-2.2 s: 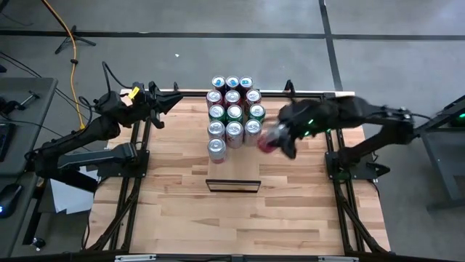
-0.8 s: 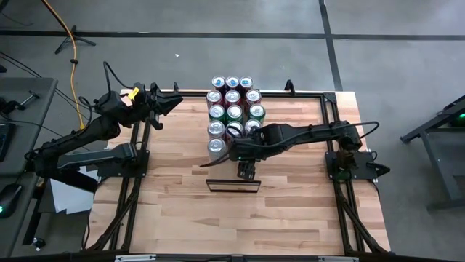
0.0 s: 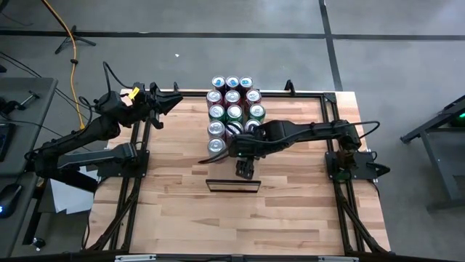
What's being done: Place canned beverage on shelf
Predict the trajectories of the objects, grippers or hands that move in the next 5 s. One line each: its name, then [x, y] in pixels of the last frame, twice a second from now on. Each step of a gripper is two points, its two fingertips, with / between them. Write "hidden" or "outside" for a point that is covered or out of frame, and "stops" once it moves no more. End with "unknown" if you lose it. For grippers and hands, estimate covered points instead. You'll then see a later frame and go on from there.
robot's right gripper: [239, 164]/[244, 148] [238, 163]/[244, 147] [240, 163]/[245, 147] [240, 163]/[246, 147] [239, 164]/[245, 148] [239, 168]/[245, 148] [250, 159]/[255, 138] [254, 167]/[248, 145] [249, 158]/[239, 137] [252, 161]/[238, 144] [251, 161]/[240, 147]

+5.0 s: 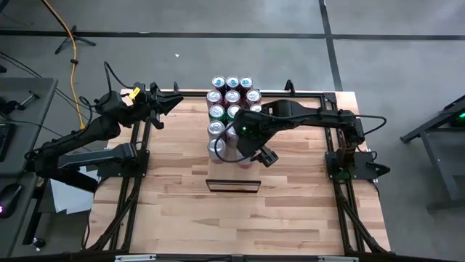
robot's right gripper: [251, 161]/[240, 147] [245, 158]/[245, 143] [243, 155]/[251, 141] [243, 156]/[250, 142] [242, 156]/[249, 142] [239, 158]/[248, 139] [244, 155]/[245, 134] [247, 163]/[242, 142] [250, 164]/[240, 144] [251, 163]/[236, 145] [252, 163]/[236, 147]

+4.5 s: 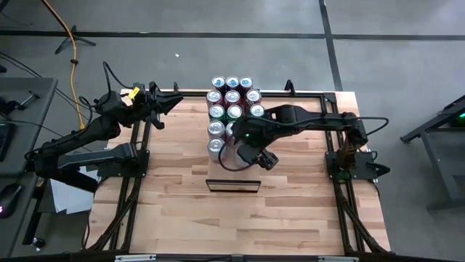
robot's right gripper: [251, 163]/[236, 145] [252, 163]/[236, 147] [248, 158]/[240, 145] [245, 157]/[248, 142] [245, 155]/[248, 140] [244, 157]/[247, 142] [244, 158]/[247, 140] [246, 159]/[245, 138] [250, 158]/[243, 138] [250, 150]/[241, 129] [237, 141]/[237, 119]

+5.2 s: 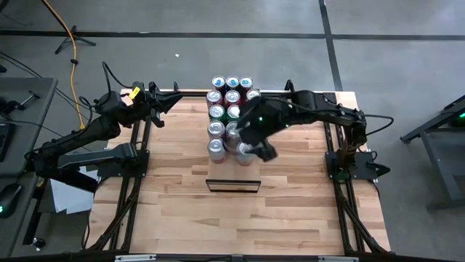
robot's left gripper: [181, 93]/[181, 93] [181, 93]/[181, 93] [181, 93]/[181, 93] [181, 93]/[181, 93] [181, 93]/[181, 93] [181, 93]/[181, 93] [181, 93]/[181, 93] [178, 89]/[178, 89] [168, 82]/[168, 82] [155, 83]/[155, 83] [158, 86]/[158, 86]
robot's right gripper: [242, 150]/[235, 128] [253, 161]/[236, 146] [254, 155]/[238, 142] [255, 157]/[239, 145] [252, 153]/[242, 141] [248, 162]/[246, 146] [247, 162]/[247, 146] [246, 160]/[250, 144] stops

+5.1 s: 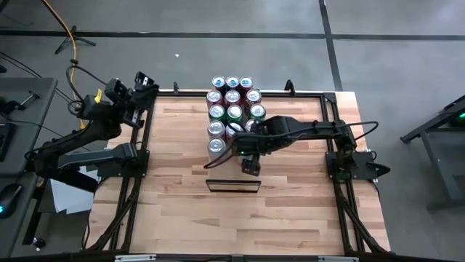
robot's left gripper: [159, 86]/[159, 86] [159, 86]/[159, 86] [177, 96]/[177, 96] [188, 115]/[188, 115] [186, 149]/[186, 149] [194, 150]/[194, 150] [201, 147]/[201, 147] [208, 151]/[208, 151] [214, 148]/[214, 148] [201, 151]/[201, 151] [184, 133]/[184, 133]
robot's right gripper: [246, 160]/[252, 140] [251, 157]/[252, 135] [264, 152]/[267, 130] [293, 164]/[299, 148] [262, 168]/[262, 167] [251, 160]/[251, 160] [243, 160]/[243, 160] [253, 161]/[253, 161] [254, 157]/[254, 157] [267, 158]/[267, 158] [270, 142]/[270, 142]

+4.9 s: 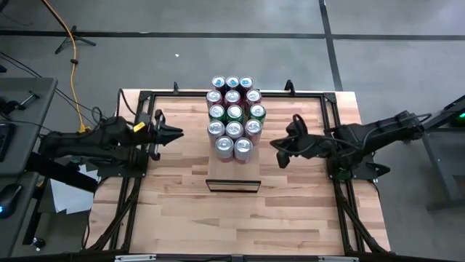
robot's left gripper: [184, 132]/[184, 132] [182, 137]/[182, 137] [179, 136]/[179, 136] [182, 139]/[182, 139] [182, 139]/[182, 139] [182, 139]/[182, 139] [180, 138]/[180, 139] [184, 147]/[184, 147] stops
robot's right gripper: [271, 143]/[271, 143] [269, 142]/[269, 142] [287, 147]/[287, 147] [299, 139]/[299, 139] [298, 141]/[298, 141] [292, 149]/[292, 149] stops

